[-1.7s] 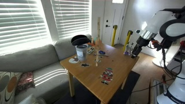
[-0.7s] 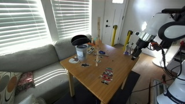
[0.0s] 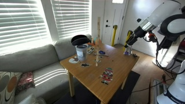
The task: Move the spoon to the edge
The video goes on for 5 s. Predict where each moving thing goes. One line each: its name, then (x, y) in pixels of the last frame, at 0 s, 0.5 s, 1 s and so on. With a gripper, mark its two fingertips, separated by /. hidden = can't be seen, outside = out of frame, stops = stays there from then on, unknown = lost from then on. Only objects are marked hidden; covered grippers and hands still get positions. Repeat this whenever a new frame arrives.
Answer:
gripper: (126, 43)/(125, 47) (121, 37)/(121, 42) (120, 38)/(121, 43) (115, 37)/(113, 40) (109, 41)/(107, 45) (107, 43)/(106, 47) (107, 46)/(106, 51) (106, 51)/(105, 55) (104, 51)/(103, 56) (102, 51)/(103, 56) (101, 53)/(102, 57)

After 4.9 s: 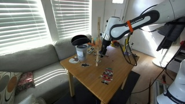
metal spoon: (101, 55) (101, 55) (101, 55) (102, 56) (110, 55) (122, 54) (121, 56) (120, 57) (116, 65) (112, 74) (107, 82)
gripper: (101, 53)/(102, 57) (101, 54)/(102, 58) (101, 54)/(101, 57) (100, 56)/(100, 57) (108, 53)/(108, 54) (124, 54)/(124, 54) (122, 55)/(122, 56) (121, 56)/(122, 57) (115, 64)/(116, 65) (112, 73)/(113, 74) (108, 81)/(109, 82)

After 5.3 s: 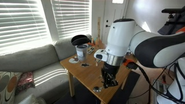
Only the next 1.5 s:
gripper: (105, 86)/(106, 87) (102, 88)/(103, 89) (102, 85)/(106, 91) (105, 70)/(112, 82)

